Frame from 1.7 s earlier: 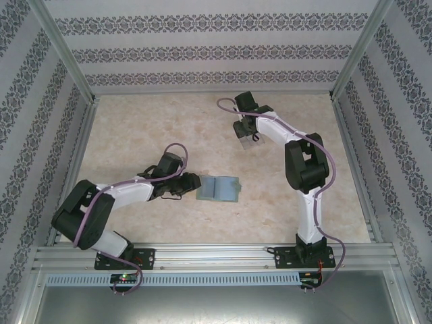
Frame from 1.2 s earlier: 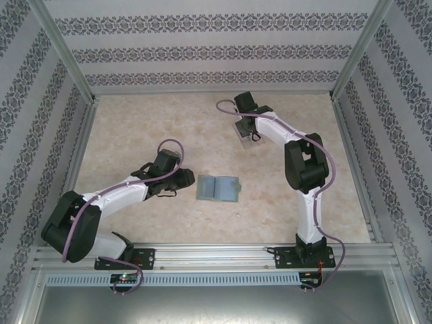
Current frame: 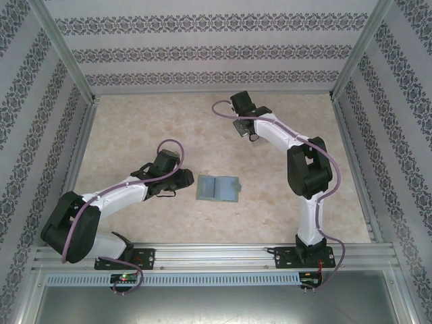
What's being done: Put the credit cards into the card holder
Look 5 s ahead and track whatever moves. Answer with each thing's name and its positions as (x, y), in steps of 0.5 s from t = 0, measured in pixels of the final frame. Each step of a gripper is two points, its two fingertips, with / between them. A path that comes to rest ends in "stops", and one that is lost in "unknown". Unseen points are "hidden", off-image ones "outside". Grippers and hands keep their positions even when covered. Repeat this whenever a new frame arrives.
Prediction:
blue credit card: hidden hidden (228, 175) (221, 181) (220, 186) (218, 188) (215, 188) (213, 187) (211, 186) (208, 186) (207, 186)
robot's left gripper: (184, 181)/(191, 179) (182, 177)/(193, 175) (185, 186)/(198, 184) (191, 188)/(203, 187) stops
robot's right gripper: (249, 123)/(250, 123) (249, 128)/(250, 128) (233, 176)/(233, 176) (223, 180)/(224, 180) (225, 184)/(225, 184) (224, 185)/(224, 185) (221, 185)/(221, 186) (220, 185)/(220, 186) (216, 184)/(216, 184) (212, 183)/(214, 184) (211, 182)/(215, 184)

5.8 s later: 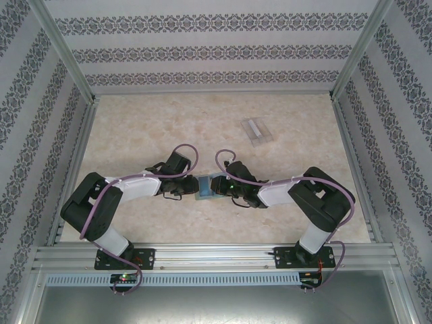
robot's right gripper: (212, 184)/(215, 184) (209, 183)/(212, 183) (211, 183)/(215, 184) (209, 184)/(211, 184) (211, 180)/(216, 180) (224, 185)/(231, 186) stops

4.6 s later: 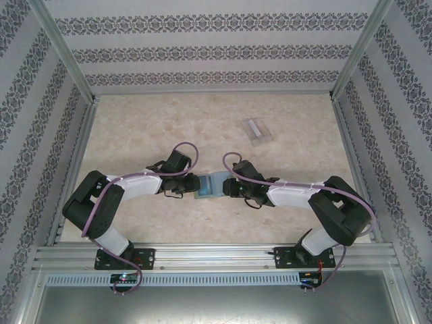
robot's right gripper: (225, 187)/(232, 187) (225, 187)/(230, 187) (221, 186)/(227, 186) (221, 185)/(229, 186) (223, 186)/(231, 186) (225, 187)/(232, 187) (225, 187)/(232, 188) (225, 188)/(232, 189) (221, 190)/(230, 190) (216, 187)/(224, 188) (220, 186)/(230, 187)

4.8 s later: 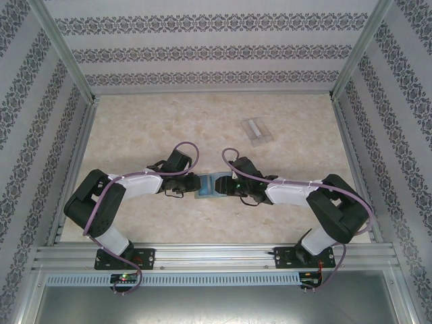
robot's left gripper: (194, 187)/(199, 186) (194, 187)/(199, 186) (194, 187)/(199, 186) (194, 186)/(199, 186) (195, 187)/(199, 186) (194, 186)/(199, 185) (194, 185)/(198, 184) (190, 183)/(195, 181) (179, 181)/(189, 177) stops
robot's right gripper: (217, 186)/(225, 187) (224, 187)/(234, 189) (224, 190)/(232, 191) (221, 190)/(229, 191) (216, 188)/(224, 189) (207, 185)/(214, 186) (205, 186)/(213, 188) (203, 183)/(210, 185) (202, 177)/(208, 180) (231, 141)/(241, 142) (245, 130)/(264, 127)

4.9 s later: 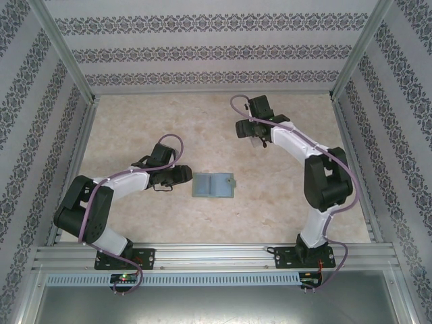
blue credit card: hidden hidden hidden hidden hidden hidden hidden (234, 163) (220, 177) (217, 182) (216, 183)
clear plastic card stand: (257, 131) (257, 131) (258, 131) (265, 130) (268, 129) (269, 127) stops
robot's left gripper: (180, 179)/(190, 176) (180, 179)/(190, 176) (180, 179)/(190, 176) (180, 178)/(191, 175) (181, 179)/(191, 176) (181, 179)/(191, 176) (181, 179)/(192, 176) (184, 178)/(195, 175) (186, 185)/(197, 182) (190, 187)/(197, 185) (190, 188)/(197, 186)
robot's right gripper: (242, 129)/(261, 126) (253, 129)/(271, 124) (257, 128)/(275, 124) (263, 126)/(279, 122) (267, 125)/(274, 123) (269, 123)/(270, 123) (267, 117)/(267, 117) (247, 151)/(247, 151) (222, 180)/(222, 180) (221, 181)/(221, 181) (220, 186)/(221, 186)

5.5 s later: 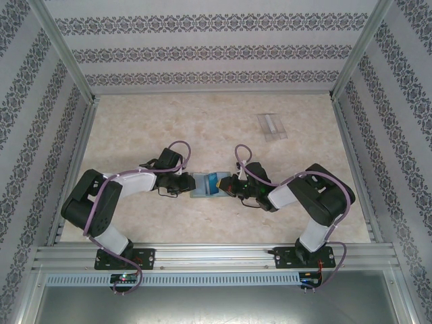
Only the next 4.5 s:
blue credit card: (213, 184) (215, 182) (214, 180) (211, 181) (206, 182) (203, 182) (205, 183) (205, 183) (204, 184) (201, 186)
robot's left gripper: (191, 189)/(195, 188) (193, 186)/(196, 186) (193, 187)/(195, 186) (192, 187)/(195, 186) (192, 187)/(196, 186) (192, 187)/(198, 185) (191, 188)/(197, 186) (188, 189)/(198, 185) (191, 188)/(201, 184) (201, 178)/(209, 174)
robot's right gripper: (217, 185)/(218, 185) (220, 182)/(220, 182) (219, 180)/(219, 180) (215, 182)/(215, 182) (208, 184)/(208, 184) (206, 183)/(208, 185) (212, 180)/(217, 183) (224, 180)/(231, 183) (226, 181)/(236, 183) (220, 182)/(227, 183)

